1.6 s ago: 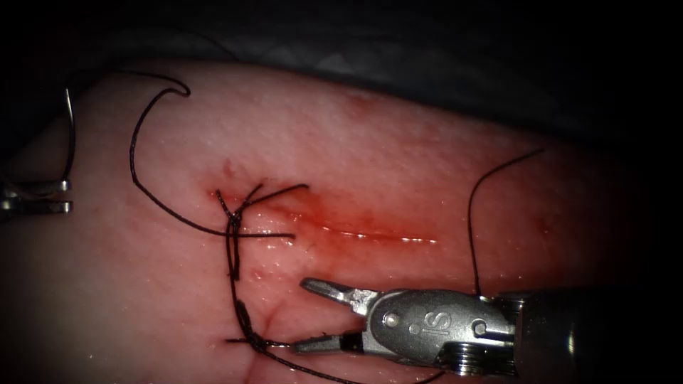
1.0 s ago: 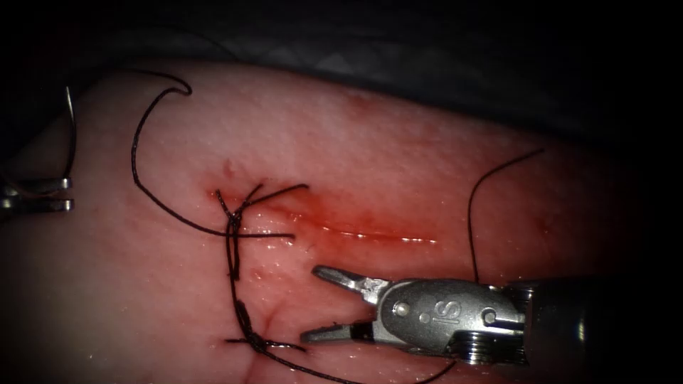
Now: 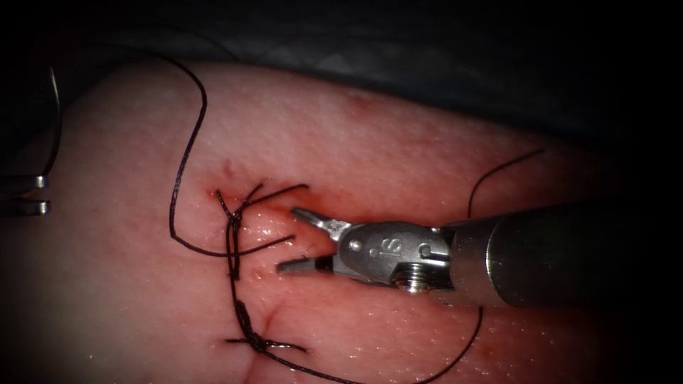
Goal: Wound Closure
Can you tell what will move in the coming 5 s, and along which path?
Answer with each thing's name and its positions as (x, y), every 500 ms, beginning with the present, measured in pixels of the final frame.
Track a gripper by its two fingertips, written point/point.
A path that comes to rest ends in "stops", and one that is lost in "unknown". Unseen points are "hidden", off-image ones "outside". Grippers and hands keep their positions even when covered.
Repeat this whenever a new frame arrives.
black suture thread: (256, 234) (256, 234) (248, 244) (228, 267) (213, 276) (213, 272) stops
curved suture needle: (54, 137) (57, 134) (62, 130) (69, 125) stops
left gripper: (47, 181)/(49, 207) (51, 178)/(53, 204) (57, 171)/(59, 196) (66, 160)/(68, 183) (69, 159)/(72, 181) (70, 156)/(73, 177) stops
right gripper: (291, 210)/(276, 268) (277, 231)/(270, 258) (269, 244)/(267, 253) outside outside outside outside (342, 252)/(334, 325) (320, 201)/(310, 259) (299, 207)/(291, 253) (279, 213)/(272, 247)

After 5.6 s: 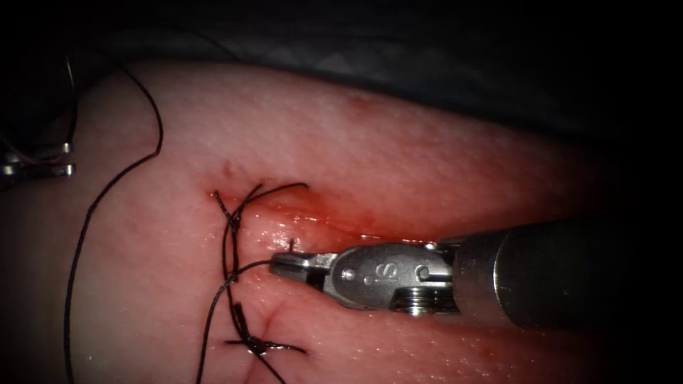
black suture thread: (187, 272) (160, 258) (144, 242) (140, 239) stops
right gripper: (272, 258)/(270, 267) outside outside outside outside outside outside (339, 209)/(336, 270) (304, 211)/(301, 271) (280, 233)/(279, 262) (276, 271)/(276, 281)

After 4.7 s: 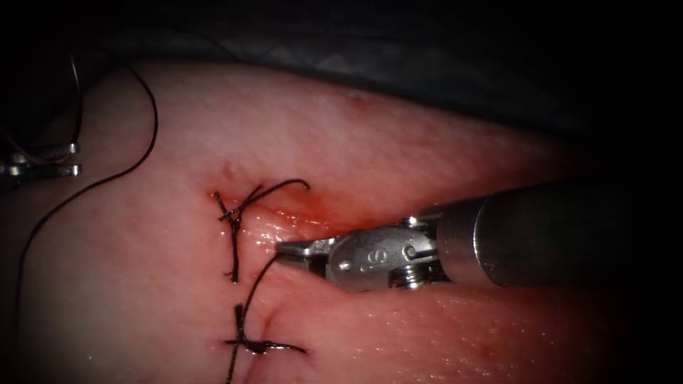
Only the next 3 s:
right gripper: (276, 246)/(276, 256) (276, 288)/(276, 298) (279, 285)/(279, 295) (327, 263)/(328, 327) (358, 209)/(336, 261) (375, 169)/(338, 208) (372, 157)/(332, 189)

